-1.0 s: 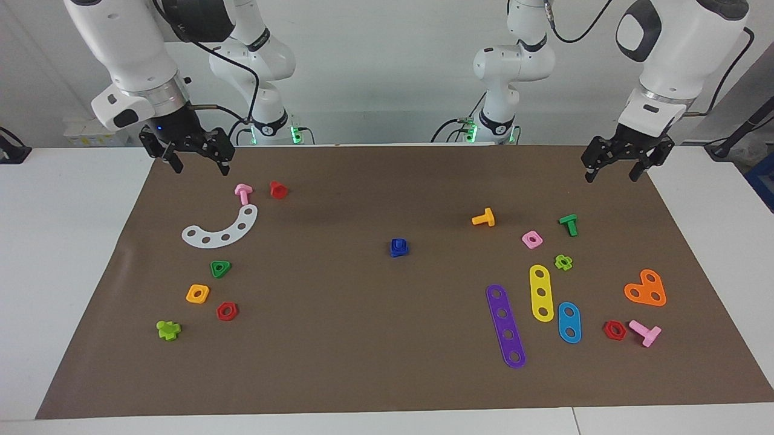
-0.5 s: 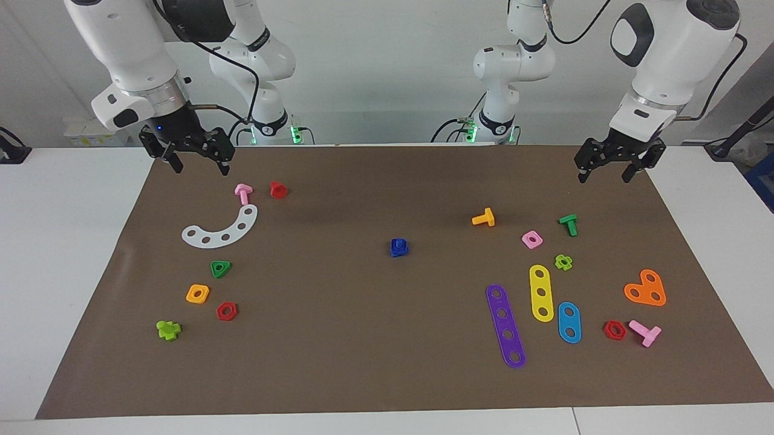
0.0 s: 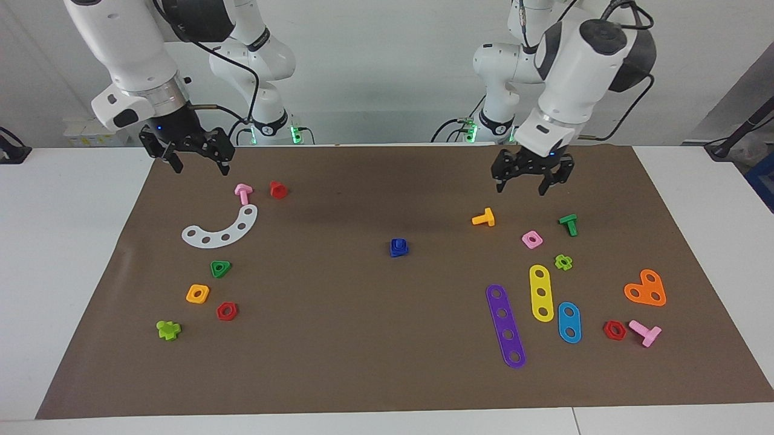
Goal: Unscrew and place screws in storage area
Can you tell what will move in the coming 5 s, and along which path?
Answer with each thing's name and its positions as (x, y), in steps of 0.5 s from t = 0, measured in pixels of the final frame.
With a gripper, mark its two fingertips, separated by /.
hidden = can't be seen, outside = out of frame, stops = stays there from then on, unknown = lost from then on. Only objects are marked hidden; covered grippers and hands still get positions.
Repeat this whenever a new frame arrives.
blue square nut: (399, 245) (399, 245) (399, 245) (399, 245) (399, 245) (402, 245) (407, 236) (454, 253) (499, 268) stops
robot's left gripper: (501, 189)/(540, 192) (412, 220)/(448, 221) (380, 241)/(414, 243) (388, 252)/(420, 253) (389, 251)/(416, 253) (393, 252)/(409, 253) (396, 241)/(413, 241) (455, 261)/(472, 259) (496, 276)/(512, 276) (492, 265)/(519, 266) (540, 248)/(573, 247)
robot's right gripper: (182, 170)/(225, 172) (182, 170)/(225, 172) (182, 170)/(225, 172) (182, 170)/(225, 172) (182, 170)/(225, 172) (182, 170)/(225, 172) (182, 170)/(225, 172) (194, 173)/(237, 173) (259, 192)/(301, 191) (337, 227)/(374, 226) (377, 237)/(410, 235)

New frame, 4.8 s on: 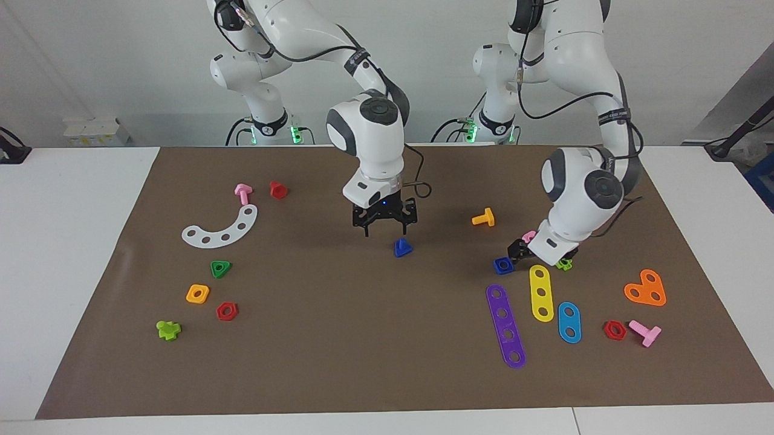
blue triangular-head screw: (403, 248) (403, 248) (403, 248) (401, 249) (374, 257) (311, 270) (262, 273) stops
robot's left gripper: (515, 260)/(548, 260) (576, 223)/(608, 220) (598, 195)/(633, 193) (610, 171)/(652, 170) (600, 170)/(643, 170) (608, 166)/(652, 167) (612, 158)/(658, 159) (608, 162)/(653, 163) (603, 163)/(647, 165) stops
robot's right gripper: (368, 235)/(402, 233) (385, 245)/(416, 243) (389, 247)/(412, 246) (396, 248)/(405, 248) (381, 254)/(388, 254) (300, 269)/(308, 270) (257, 271)/(264, 273) (248, 268)/(268, 272) (221, 247)/(257, 253) (193, 190)/(233, 197) (171, 163)/(215, 168)

